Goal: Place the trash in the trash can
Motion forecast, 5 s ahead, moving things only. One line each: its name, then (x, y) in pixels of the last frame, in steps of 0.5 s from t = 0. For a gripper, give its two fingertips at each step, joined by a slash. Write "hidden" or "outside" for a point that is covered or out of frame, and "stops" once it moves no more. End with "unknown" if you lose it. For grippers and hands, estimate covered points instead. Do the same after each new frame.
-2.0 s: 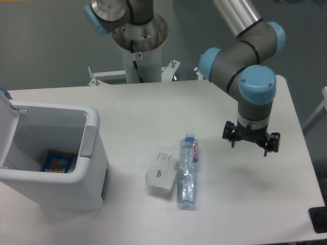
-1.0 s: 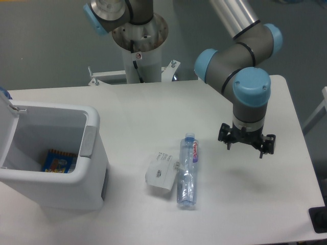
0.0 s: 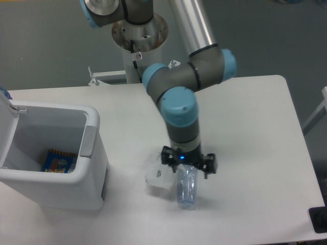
white paper packet: (162, 173) (162, 173) (162, 173) (161, 177) (160, 182) (159, 187) (149, 187) (115, 168) (94, 160) (79, 157) (71, 156)
gripper: (207, 176)/(178, 171) (180, 179)/(154, 170) (177, 183)/(151, 174) (164, 180)/(164, 180) (162, 183)/(162, 183) (159, 191)/(159, 191) (159, 191)/(159, 191) (134, 173)/(134, 173) (60, 147)/(60, 147) (59, 152)/(20, 136) (74, 160)/(31, 144)

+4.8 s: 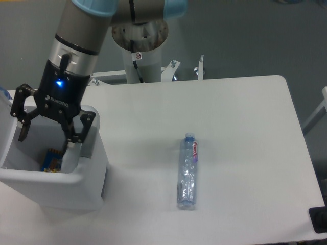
gripper: (63, 153)/(20, 136) (139, 169)/(98, 159) (220, 184)/(185, 180) (235, 184)/(204, 183) (228, 186)/(198, 184) (211, 195)/(182, 193) (203, 199)/(175, 196) (201, 201)/(173, 198) (197, 201)/(176, 199) (190, 199)/(181, 198) (191, 199)/(181, 199)

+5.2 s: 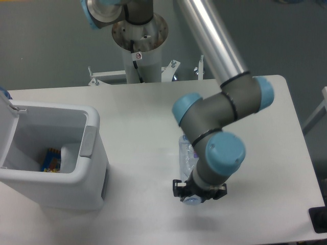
clear plastic bottle: (189, 170) (191, 166) (158, 156) (126, 145) (67, 137) (36, 144) (41, 148) (61, 144) (71, 141) stops
gripper: (196, 199)/(186, 198) (202, 196)/(190, 194) (180, 189)/(166, 185) (149, 168)/(130, 162) (58, 157)/(39, 148) (21, 161)/(4, 150) (38, 176)/(10, 158) (89, 181)/(47, 160) (192, 176)/(150, 166) (271, 163)/(235, 159) (276, 149)/(243, 145)

